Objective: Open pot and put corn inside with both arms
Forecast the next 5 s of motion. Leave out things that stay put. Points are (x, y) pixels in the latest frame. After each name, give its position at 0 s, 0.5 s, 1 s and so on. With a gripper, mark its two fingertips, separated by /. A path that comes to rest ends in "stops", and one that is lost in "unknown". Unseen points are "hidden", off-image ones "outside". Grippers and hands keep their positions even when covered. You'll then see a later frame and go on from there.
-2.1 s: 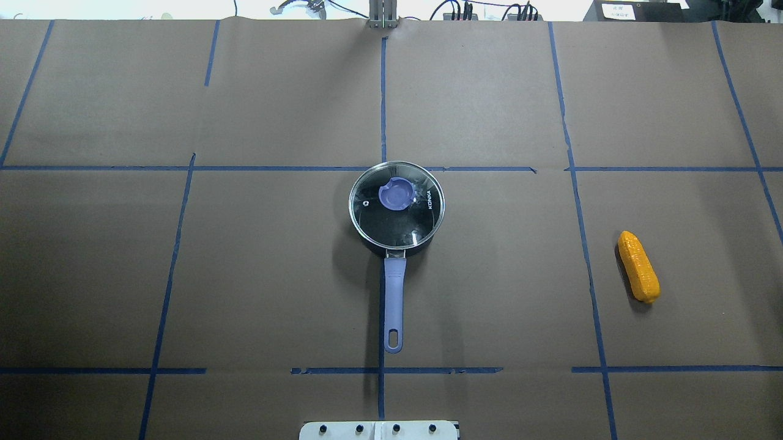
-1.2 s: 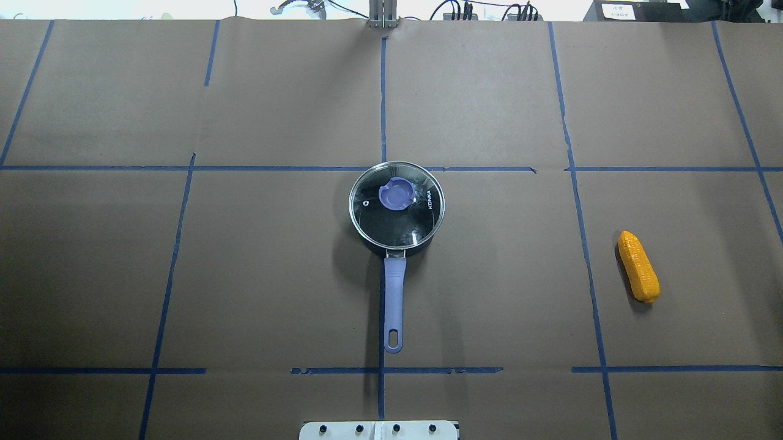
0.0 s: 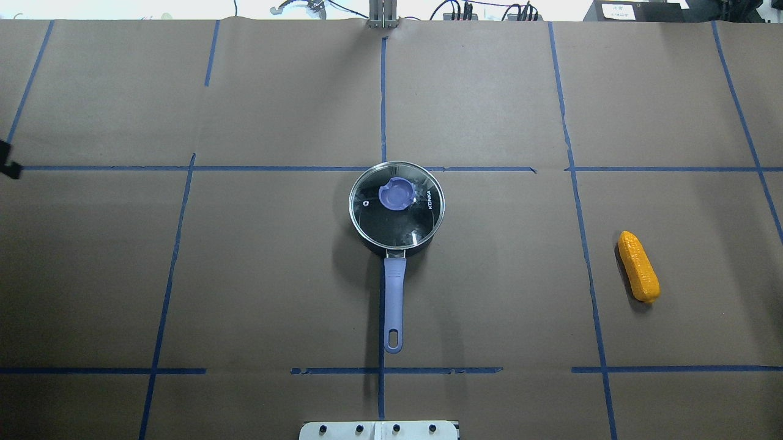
robot's left gripper: outside/(10, 175) (97, 188)/(154, 182) (200, 179)/(260, 175) (304, 169)/(361, 161) (351, 174)/(404, 164) (362, 190)/(414, 180) (373, 198)/(423, 188) (372, 201)/(421, 192) (371, 204)/(420, 195) (372, 205)/(419, 196) (382, 204)/(416, 197)

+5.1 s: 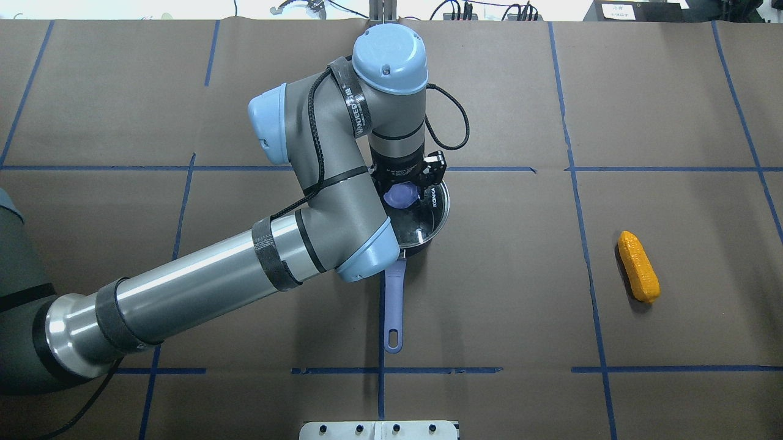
glass lid with blue knob: (401, 204) (400, 197) (345, 195) (269, 207) (260, 214) (252, 220) stops
robot's left gripper: (384, 203)/(418, 196) (372, 193)/(407, 185) (295, 193)/(331, 186) (244, 206)/(280, 201) (237, 216)/(272, 211) (232, 219)/(265, 215) (231, 220)/(263, 216) (229, 221)/(261, 218) (223, 220)/(266, 217) (219, 215)/(266, 211) (217, 211)/(265, 206)
robot's right gripper: outside outside (782, 146)/outside (717, 150)/(766, 156) (668, 167)/(715, 175) (655, 173)/(701, 181) (654, 175)/(700, 183) (654, 176)/(700, 184) (652, 181)/(698, 188) (640, 206)/(686, 212) (626, 238)/(671, 241)

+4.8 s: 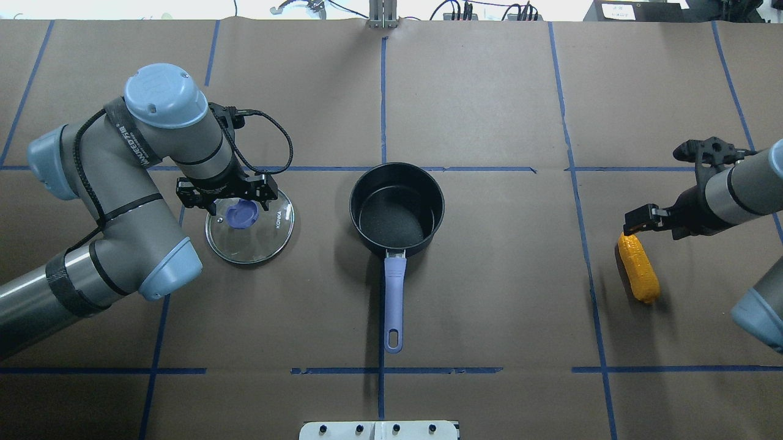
yellow corn cob: (639, 266) (639, 266) (639, 266) (640, 266) (636, 262) (625, 248) (585, 230) (521, 217) (457, 204) (412, 205) (403, 215)
robot's left gripper: (217, 212)/(265, 208) (216, 206)/(265, 200) (206, 200)/(258, 193) (195, 201)/(251, 194) (160, 184)/(220, 179) (82, 162)/(141, 169) (15, 148)/(71, 160) outside/(5, 145) outside outside outside
robot's right gripper: (629, 228)/(674, 232) (621, 253)/(665, 254) (620, 263)/(665, 262) (625, 266)/(655, 266) (627, 264)/(645, 264) (619, 253)/(638, 253) (573, 218)/(593, 218) (477, 192)/(497, 195) (414, 186)/(434, 191) (406, 188)/(425, 193) (392, 183)/(428, 193)

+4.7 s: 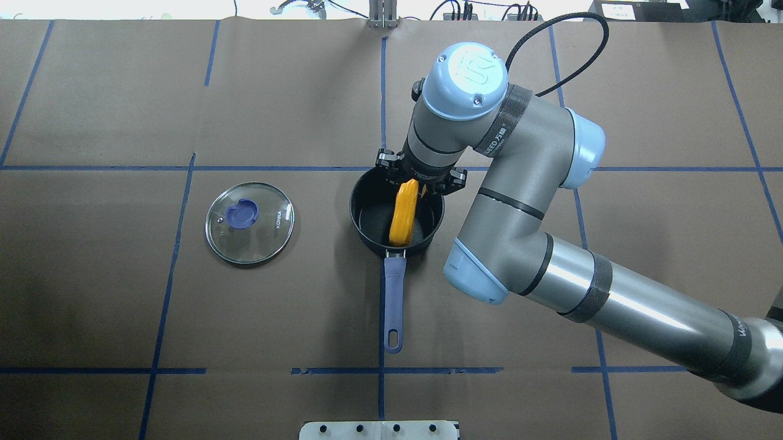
robot's right gripper: (402, 187)/(424, 193) (384, 179)/(432, 192) (414, 172)/(463, 183) (492, 156)/(541, 160) (592, 141)/(640, 137) (692, 122)/(738, 117) outside outside outside outside outside

